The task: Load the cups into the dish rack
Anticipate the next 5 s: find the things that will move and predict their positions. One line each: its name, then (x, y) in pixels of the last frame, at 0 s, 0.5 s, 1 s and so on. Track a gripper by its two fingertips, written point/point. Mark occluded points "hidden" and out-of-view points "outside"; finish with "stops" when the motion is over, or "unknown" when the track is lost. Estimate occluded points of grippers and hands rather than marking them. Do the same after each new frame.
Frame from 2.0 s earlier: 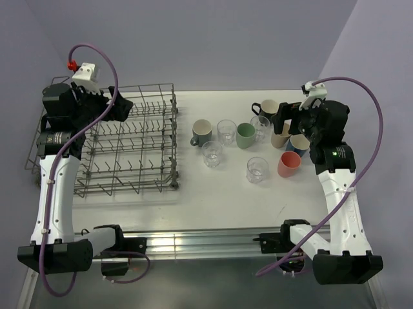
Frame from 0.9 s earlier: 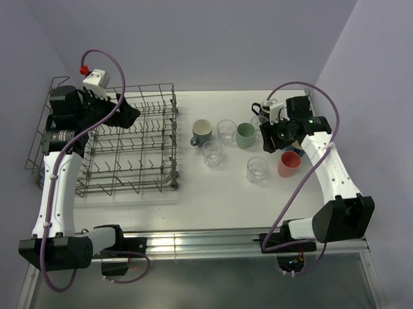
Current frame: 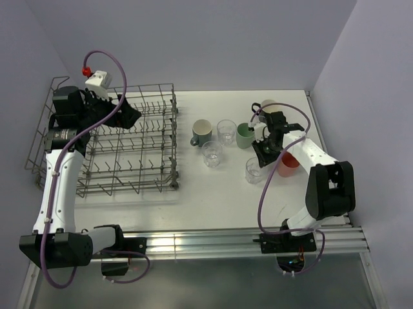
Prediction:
clear faceted glass: (255, 171) (246, 146) (219, 119) (189, 111) (178, 116) (176, 119) (166, 113) (149, 98) hidden hidden (71, 164)
robot's left gripper: (120, 107)/(140, 113) (122, 111)/(141, 116) (136, 109)/(141, 111) (152, 113)/(151, 122) (162, 118)/(154, 129) (167, 118)/(160, 127) (169, 120)/(163, 126) (140, 95)/(148, 103) (92, 114)/(111, 121) (64, 136)/(79, 150) (61, 147)/(70, 162)
robot's right gripper: (260, 167)/(263, 165) (256, 142)/(256, 142) (232, 111)/(232, 111) (199, 106)/(199, 106) (187, 112)/(187, 112) (183, 116)/(183, 116) (183, 116)/(183, 116) (204, 102)/(209, 99) (219, 103)/(227, 99) stops

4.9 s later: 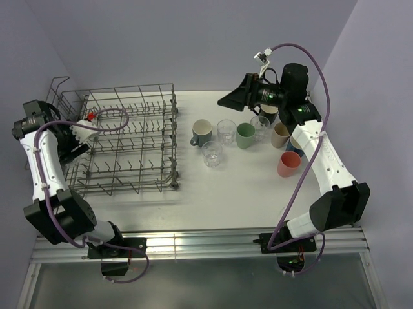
clear faceted glass: (72, 164) (63, 166) hidden hidden hidden hidden hidden hidden hidden hidden hidden
robot's left gripper: (61, 146)/(71, 161) (58, 148)/(63, 165) (55, 148)/(58, 165) (57, 150)/(60, 166) (62, 154)/(64, 169) (63, 152)/(65, 167) (63, 154)/(64, 169) (62, 161)/(63, 176) (62, 161)/(62, 177) (62, 158)/(63, 173) (62, 161)/(63, 177)

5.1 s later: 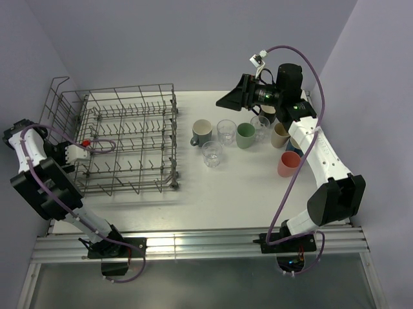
clear faceted glass: (212, 154) (212, 154) (212, 154) (212, 154) (212, 154) (212, 154) (214, 150) (219, 127) (188, 118) (179, 119) (181, 116)
robot's left gripper: (62, 162)/(63, 178) (61, 161)/(62, 178) (61, 152)/(62, 172) (68, 111)/(74, 137) (111, 113)/(123, 136) (121, 119)/(135, 139) (123, 125)/(137, 144) (135, 130)/(145, 148) (143, 127)/(146, 145) (145, 119)/(145, 135) (137, 91)/(139, 103)
robot's right gripper: (217, 103)/(224, 101) (217, 103)/(224, 101) (217, 102)/(224, 101) (223, 98)/(236, 91) (233, 132)/(244, 123) (218, 151)/(225, 145) (219, 150)/(221, 149) (234, 113)/(234, 113) (198, 107)/(198, 107) (191, 108)/(191, 108) (194, 105)/(194, 105)

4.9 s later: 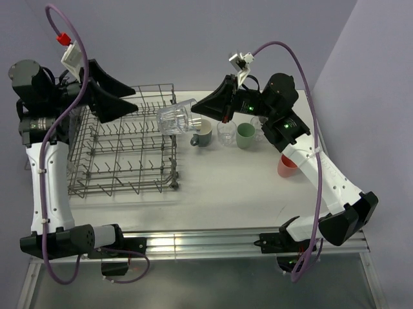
clear faceted glass: (179, 118) (188, 110) (186, 113) (181, 118) (179, 120) (178, 121) (178, 120) (177, 120) (154, 98) (106, 110) (77, 135)
robot's left gripper: (135, 91)/(138, 106) (156, 105)/(147, 113) (164, 112)/(153, 122) (171, 115)/(163, 123) (172, 117)/(165, 123) (174, 118)/(166, 123) (175, 120)/(168, 124) (175, 123)/(169, 126) (152, 101)/(155, 106) (95, 114)/(112, 119) (63, 128)/(80, 139)
robot's right gripper: (192, 107)/(192, 107) (204, 99)/(204, 99) (200, 104)/(200, 104) (191, 109)/(191, 109) (190, 110)/(190, 110) (189, 111)/(189, 111) (188, 111)/(188, 111) (188, 110)/(188, 110) (194, 112)/(200, 100) (201, 110)/(209, 98) (201, 111)/(209, 99)

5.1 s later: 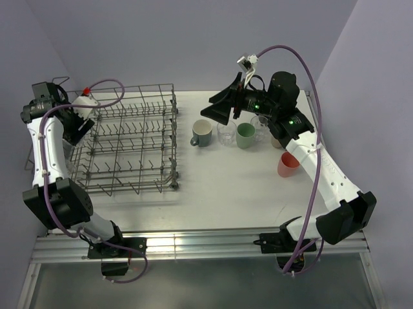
clear faceted glass: (72, 140) (66, 147) hidden hidden hidden hidden hidden hidden (64, 157) stops
robot's left gripper: (63, 129)/(79, 141) (57, 130)/(69, 143) (60, 134)/(70, 147) (61, 142)/(71, 155) (59, 144)/(70, 157) (60, 150)/(70, 161) (58, 144)/(72, 159) (49, 114)/(67, 132) (75, 93)/(100, 107) (105, 105)/(125, 121) (108, 113)/(127, 128)
robot's right gripper: (201, 111)/(209, 100) (201, 112)/(209, 101) (200, 112)/(209, 102) (200, 112)/(209, 102) (200, 113)/(209, 102) (200, 113)/(209, 102) (200, 113)/(208, 102) (201, 109)/(213, 97) (216, 113)/(229, 103) (231, 122)/(239, 113) (230, 127)/(237, 120)

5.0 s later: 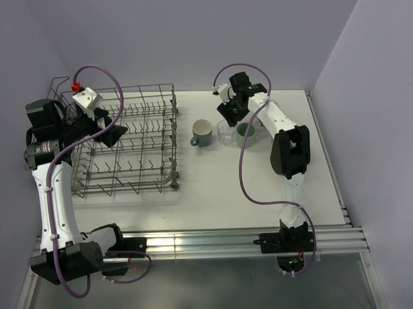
clear faceted glass: (226, 132) (229, 112) (232, 88) (216, 108) (194, 140) (188, 158) (186, 163) (185, 163) (185, 162) (171, 152) (132, 123)
robot's left gripper: (108, 112)/(127, 128) (109, 115)/(128, 130) (110, 113)/(128, 126) (131, 111)/(138, 122) (163, 138)/(159, 143) (173, 148)/(166, 156) (176, 150)/(170, 156) (178, 151)/(173, 156) (179, 154)/(176, 157) (171, 136)/(171, 139) (116, 118)/(131, 119)
robot's right gripper: (230, 127)/(237, 119) (231, 128)/(231, 128) (235, 83)/(236, 82) (211, 101)/(212, 99) (201, 133)/(202, 132) (196, 150)/(196, 149) (193, 154)/(194, 153) (191, 155)/(191, 154) (190, 154)/(191, 153) (189, 157)/(197, 138) (198, 143)/(206, 120)

